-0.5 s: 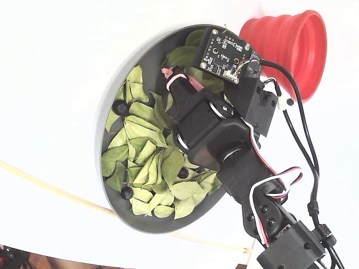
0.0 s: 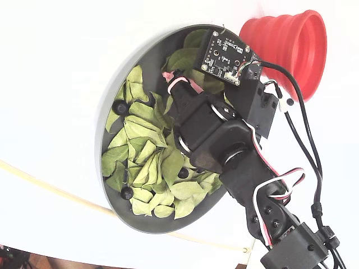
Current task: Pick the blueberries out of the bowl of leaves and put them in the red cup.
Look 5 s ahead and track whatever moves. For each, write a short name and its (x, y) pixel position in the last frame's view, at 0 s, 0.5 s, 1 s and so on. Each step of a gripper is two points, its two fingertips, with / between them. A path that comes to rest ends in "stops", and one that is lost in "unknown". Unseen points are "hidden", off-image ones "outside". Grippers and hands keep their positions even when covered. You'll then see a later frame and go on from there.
gripper: (185, 82)/(185, 82) (205, 82)/(197, 77) (185, 75)/(183, 73) (215, 75)/(215, 75) (289, 93)/(289, 92) (310, 80)/(306, 70) (310, 120)/(306, 111) (239, 198)/(233, 193) (203, 193)/(196, 189) (185, 181)/(177, 174) (199, 175)/(191, 168)

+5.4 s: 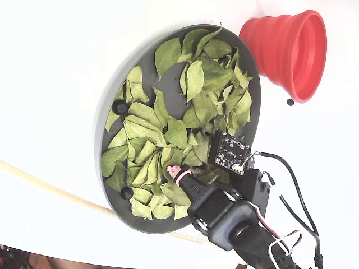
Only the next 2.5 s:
gripper: (187, 179)/(181, 174) (203, 175)/(202, 174) (305, 131)/(304, 130) (314, 73)/(313, 71) (309, 102)/(305, 92) (247, 185)/(240, 179)

